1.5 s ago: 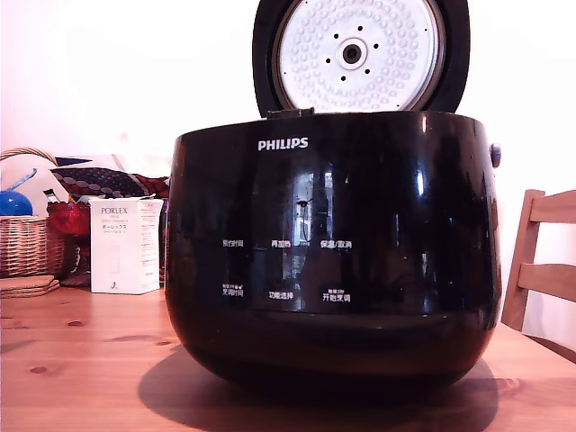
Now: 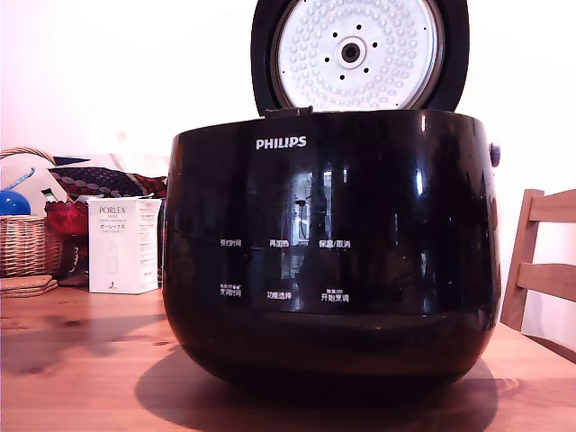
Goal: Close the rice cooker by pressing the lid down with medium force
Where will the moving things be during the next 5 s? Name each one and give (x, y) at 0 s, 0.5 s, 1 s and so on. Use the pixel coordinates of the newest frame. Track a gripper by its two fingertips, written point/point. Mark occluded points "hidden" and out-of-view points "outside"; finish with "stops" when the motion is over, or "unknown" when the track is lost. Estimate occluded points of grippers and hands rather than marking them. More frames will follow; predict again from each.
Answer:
black rice cooker lid: (360, 51) (360, 51) (360, 51) (360, 51) (355, 50) (348, 50) (345, 52) (343, 53) (340, 54) (337, 56) (333, 60)

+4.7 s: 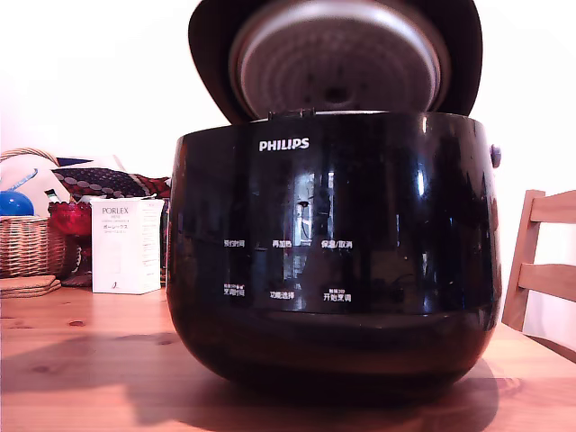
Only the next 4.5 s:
black rice cooker lid: (336, 57) (332, 61) (333, 56) (332, 64) (333, 77) (333, 80) stops
black robot gripper: outside (266, 35)/(285, 28) (245, 26)/(265, 20) (232, 43)/(251, 37) (242, 67)/(263, 60) (253, 69)/(274, 63) (251, 68)/(272, 61) (245, 71)/(266, 65) outside outside

